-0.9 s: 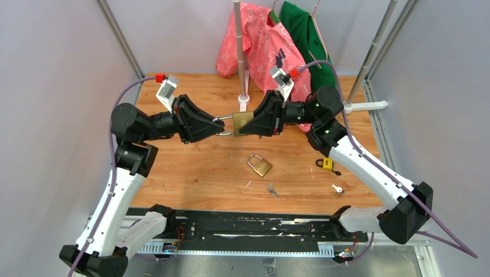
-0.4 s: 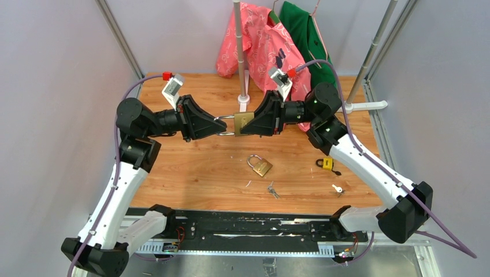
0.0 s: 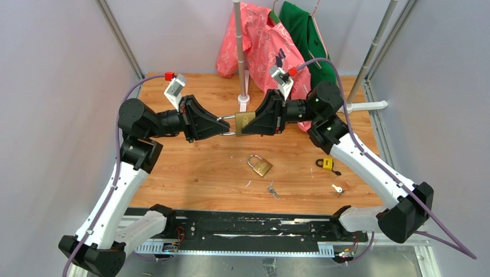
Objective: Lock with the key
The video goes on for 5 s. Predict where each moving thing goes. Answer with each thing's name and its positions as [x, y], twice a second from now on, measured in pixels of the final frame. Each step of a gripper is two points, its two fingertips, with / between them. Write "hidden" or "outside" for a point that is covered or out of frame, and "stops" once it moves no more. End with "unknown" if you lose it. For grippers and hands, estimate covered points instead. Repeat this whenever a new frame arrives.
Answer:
large brass padlock: [238, 124] [240, 124] [240, 123] [239, 126] [236, 133] [234, 140] [233, 142] [226, 138] [218, 149] [212, 158] [208, 158]
bunch of silver keys: [261, 129] [261, 128] [260, 127] [258, 130] [255, 138] [251, 146] [249, 150] [248, 157] [247, 162] [239, 171] [224, 174]
robot's left gripper: [231, 126]/[231, 127] [236, 129]/[236, 130] [238, 129]/[238, 131] [236, 125]/[237, 127] [231, 138]/[231, 139] [227, 138]/[228, 139] [227, 138]/[228, 140] [222, 132]/[222, 133] [216, 145]/[217, 145] [211, 151]/[212, 151] [204, 152]/[207, 151]
robot's right gripper: [241, 130]/[240, 127] [240, 130]/[239, 128] [238, 130]/[236, 127] [235, 132]/[231, 124] [246, 140]/[246, 130] [252, 155]/[253, 146] [246, 147]/[246, 145] [248, 154]/[248, 154] [248, 163]/[248, 163] [241, 171]/[241, 171] [224, 176]/[224, 176]

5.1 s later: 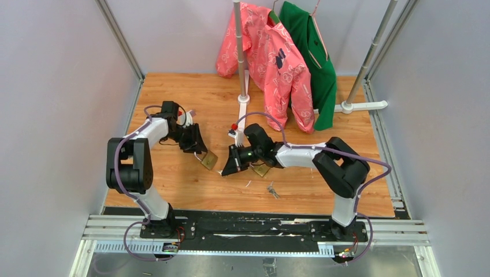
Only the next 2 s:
bunch of silver keys: [221, 174] [215, 181] stops
robot's left gripper: [201, 152]/[207, 150] [186, 143]/[201, 139] [176, 133]/[196, 129] [164, 103]/[189, 101] [163, 109]/[187, 107]
robot's right gripper: [222, 174]/[222, 174] [215, 180]/[217, 180] [217, 176]/[227, 169] [261, 105]/[288, 95] [322, 99]/[353, 101]

